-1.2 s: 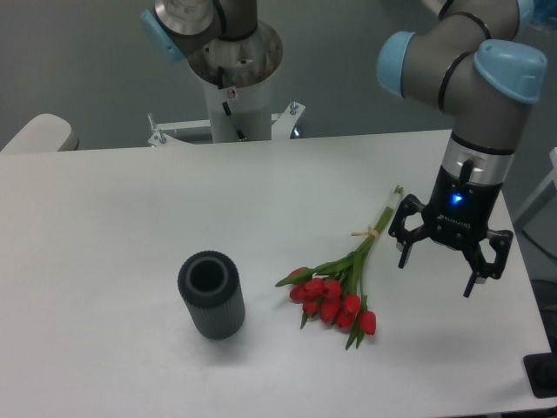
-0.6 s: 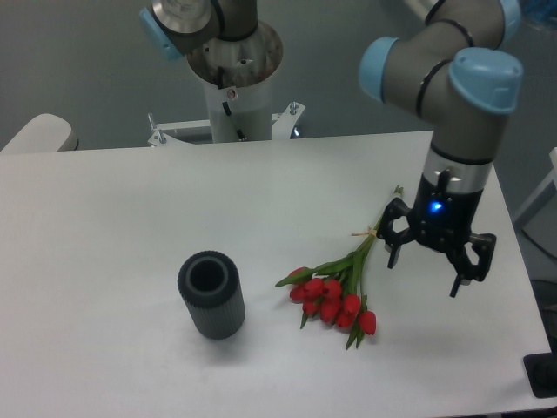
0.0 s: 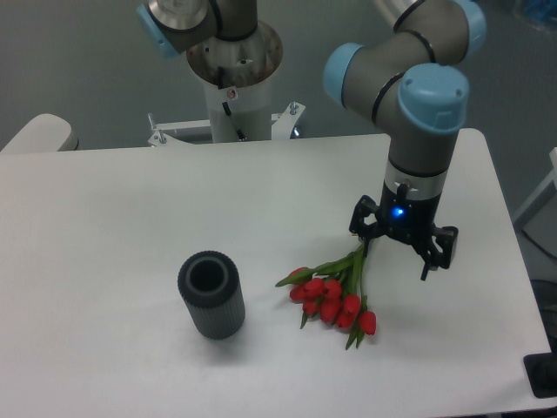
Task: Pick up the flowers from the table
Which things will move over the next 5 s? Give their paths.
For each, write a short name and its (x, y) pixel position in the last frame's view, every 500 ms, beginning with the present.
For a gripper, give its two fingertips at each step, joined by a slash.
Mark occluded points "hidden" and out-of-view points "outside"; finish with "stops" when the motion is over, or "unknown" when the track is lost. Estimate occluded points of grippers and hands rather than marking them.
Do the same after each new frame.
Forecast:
bunch of red tulips: (343, 282) (343, 282) (343, 282) (343, 282) (343, 282) (343, 282) (343, 282) (344, 282) (353, 292) (345, 309) (342, 316)
gripper: (424, 277)/(371, 254) (417, 251)/(369, 237) (397, 248)/(353, 233) (387, 252)/(346, 234) (378, 260)/(339, 240) (374, 269)/(336, 248) (367, 271)/(339, 256) (361, 270)/(350, 264) (367, 273)/(358, 268) (366, 299)/(356, 293) (346, 317)/(333, 310)

